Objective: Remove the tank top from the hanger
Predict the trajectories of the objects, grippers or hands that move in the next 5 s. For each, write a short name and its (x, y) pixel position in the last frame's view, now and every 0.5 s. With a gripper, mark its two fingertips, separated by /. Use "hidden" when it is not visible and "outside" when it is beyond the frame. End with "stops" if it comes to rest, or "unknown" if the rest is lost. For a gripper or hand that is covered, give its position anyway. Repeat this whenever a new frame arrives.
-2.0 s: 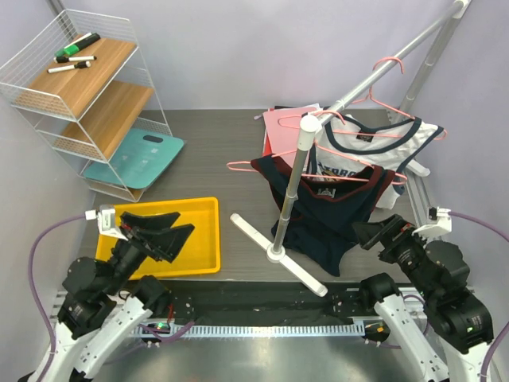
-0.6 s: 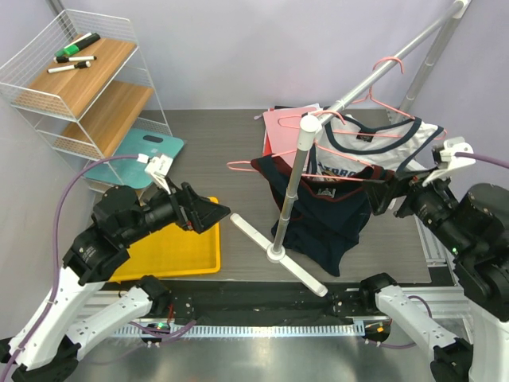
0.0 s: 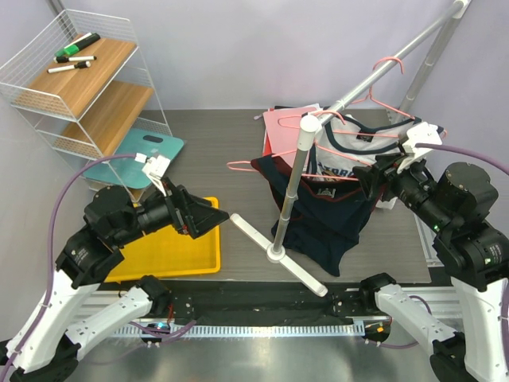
navy tank top with maroon trim: (322, 208) (321, 208) (318, 207) (318, 205) (316, 201) (310, 193) (298, 187) (293, 191) (291, 196) (289, 200) (288, 202)
pink wire hanger: (317, 158) (315, 158) (312, 154) (313, 151) (309, 143) (300, 128) (286, 125) (276, 132) (269, 140) (266, 145) (264, 148)
robot's left gripper: (213, 202)/(229, 212) (215, 201)/(232, 210) (216, 201)/(232, 211) (217, 198)/(232, 209) (220, 196)/(233, 207) (211, 186)/(225, 199) (206, 175)/(221, 188) (231, 151)/(247, 157) (242, 144)/(257, 154) (242, 132)/(262, 148) (244, 131)/(259, 147)
robot's right gripper: (355, 167)/(375, 156) (353, 170)/(369, 161) (351, 174)/(358, 169) (350, 173)/(352, 172) (347, 168)/(348, 167) (337, 148)/(338, 147) (323, 148)/(324, 147) (313, 153)/(314, 152) (306, 154)/(307, 153) (306, 160)/(306, 159) (305, 163)/(306, 162)

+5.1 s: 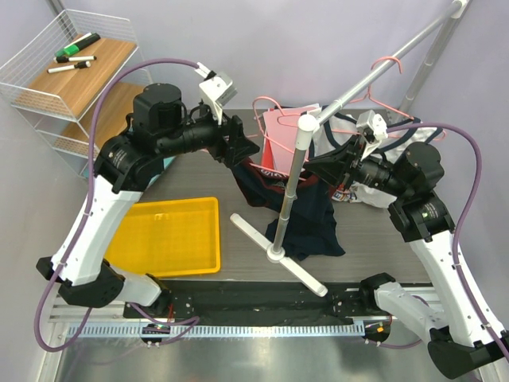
navy tank top with maroon trim: (288, 202) (285, 204) (283, 212) (281, 213) (281, 211) (284, 205) (283, 201) (282, 201) (282, 203) (281, 207) (278, 210)
pink wire hanger: (264, 148) (264, 152) (260, 165) (259, 167) (261, 161) (268, 147) (268, 143) (268, 142) (267, 147) (264, 156) (260, 161)
robot's left gripper: (244, 131)/(259, 147) (253, 138)/(261, 148) (263, 152)/(263, 153) (262, 154)/(263, 155) (257, 149)/(262, 155) (247, 137)/(261, 149) (251, 126)/(265, 133) (258, 116)/(269, 122) (272, 119)/(275, 121) (273, 124)/(274, 124) (264, 128)/(264, 128)
robot's right gripper: (305, 163)/(305, 162) (305, 165)/(305, 164) (306, 163)/(307, 162) (309, 165)/(310, 164) (310, 166)/(311, 165) (311, 160)/(311, 159) (309, 158)/(310, 157) (308, 158)/(308, 157) (307, 158)/(308, 157) (310, 161)/(312, 157) (335, 157)/(352, 147)

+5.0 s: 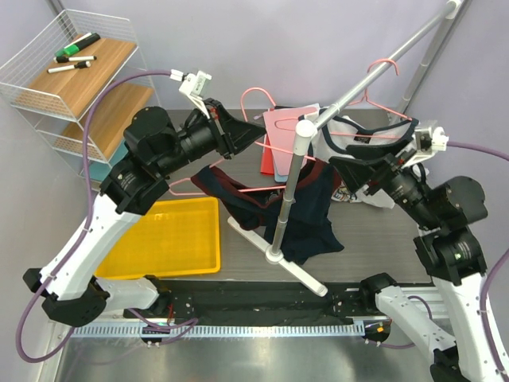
navy tank top with maroon trim: (278, 210) (278, 210) (278, 210) (277, 210) (276, 209) (279, 208) (280, 210) (276, 210) (273, 211) (269, 213) (267, 213)
pink wire hanger: (260, 161) (258, 161) (258, 161) (256, 161) (251, 163) (245, 165) (244, 165) (249, 159) (253, 155) (257, 160) (260, 165)
robot's left gripper: (264, 128)/(265, 128) (259, 128)/(260, 129) (259, 129)/(260, 129) (259, 129)/(259, 129) (250, 130)/(251, 130) (246, 133)/(247, 133) (243, 133)/(244, 134) (246, 127)/(247, 128) (257, 123)/(258, 123) (264, 129)/(264, 129) (270, 140)/(270, 141)
robot's right gripper: (332, 156)/(348, 146) (337, 189)/(352, 181) (319, 197)/(328, 189) (327, 189)/(327, 188) (340, 184)/(340, 184) (356, 184)/(356, 184) (362, 193)/(362, 193) (351, 197)/(351, 197) (331, 194)/(335, 193) (337, 201)/(352, 192) (333, 200)/(345, 190)

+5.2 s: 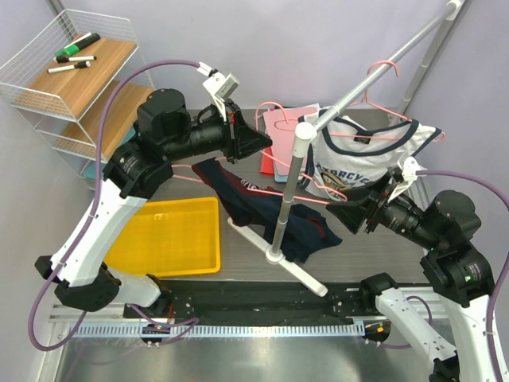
navy tank top with maroon trim: (267, 213) (268, 213) (270, 211) (275, 205) (276, 200) (275, 198) (275, 198) (275, 198) (274, 197) (267, 193) (253, 185)
pink wire hanger: (261, 166) (264, 166) (267, 165) (273, 158) (275, 152) (275, 150) (275, 150) (275, 150) (277, 150) (281, 150) (283, 147)
robot's left gripper: (272, 141)/(273, 142) (277, 146)/(277, 147) (278, 143)/(278, 143) (268, 128)/(284, 143) (212, 130)/(230, 145) (231, 141)/(245, 143) (230, 139)/(244, 140) (236, 136)/(247, 137) (238, 135)/(239, 135) (222, 134)/(223, 134) (204, 119)/(205, 119)
robot's right gripper: (327, 203)/(338, 192) (312, 186)/(315, 181) (308, 187)/(308, 187) (310, 181)/(310, 181) (313, 177)/(313, 177) (314, 176)/(314, 176) (314, 177)/(314, 177) (314, 177)/(314, 177) (317, 181)/(317, 181) (323, 179)/(323, 179) (323, 174)/(323, 174)

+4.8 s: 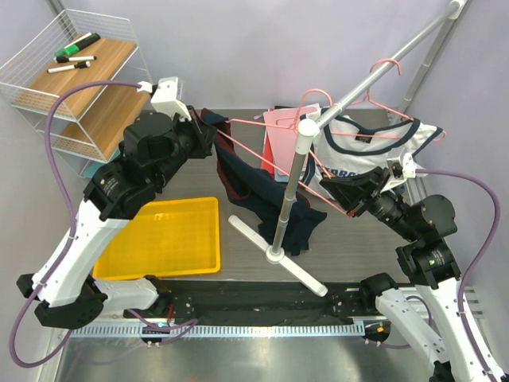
navy tank top with maroon trim: (259, 188) (245, 181) (237, 177) (235, 181) (237, 177) (239, 174) (220, 162) (187, 164) (161, 173) (136, 175) (110, 182)
pink wire hanger: (282, 148) (283, 144) (289, 139) (299, 138) (309, 145) (311, 154) (319, 150) (331, 160) (324, 156) (327, 157) (329, 158)
robot's left gripper: (214, 128)/(214, 128) (196, 109)/(197, 109) (186, 112)/(186, 112) (192, 117)/(193, 117) (200, 118)/(201, 118) (200, 105)/(200, 105) (175, 78)/(176, 78) (138, 74)/(139, 74) (98, 66)/(99, 66) (51, 57)/(52, 57) outside
robot's right gripper: (323, 177)/(323, 177) (324, 173)/(324, 173) (326, 168)/(326, 168) (338, 171)/(338, 171) (344, 179)/(344, 179) (344, 192)/(346, 190) (339, 197)/(360, 187) (367, 191)/(390, 185) (362, 203)/(384, 196) (360, 209)/(383, 200) (355, 205)/(377, 197)

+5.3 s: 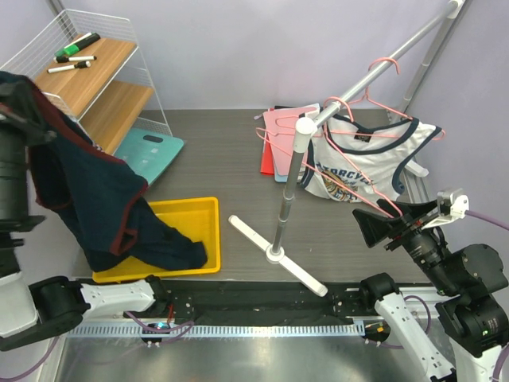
navy tank top with maroon trim: (97, 189) (157, 208) (174, 209) (176, 227) (181, 236) (175, 236) (171, 237) stops
robot's left gripper: (26, 74)/(27, 74) (155, 111)/(156, 111) (150, 138)/(151, 138) (159, 185)/(160, 185) (181, 218)/(182, 218) (187, 234)/(187, 233) (171, 242)/(176, 232) (155, 222)/(169, 203) (194, 210)/(215, 199) (205, 205)/(226, 200) (205, 203)/(224, 203)
robot's right gripper: (355, 208)/(378, 199) (356, 210)/(379, 201) (357, 215)/(379, 205) (351, 215)/(372, 206) (348, 216)/(368, 207) (347, 217)/(367, 209) (348, 219)/(368, 210) (357, 212)/(379, 208) (372, 206)/(396, 215) (369, 213)/(392, 226) (349, 218)/(365, 234)

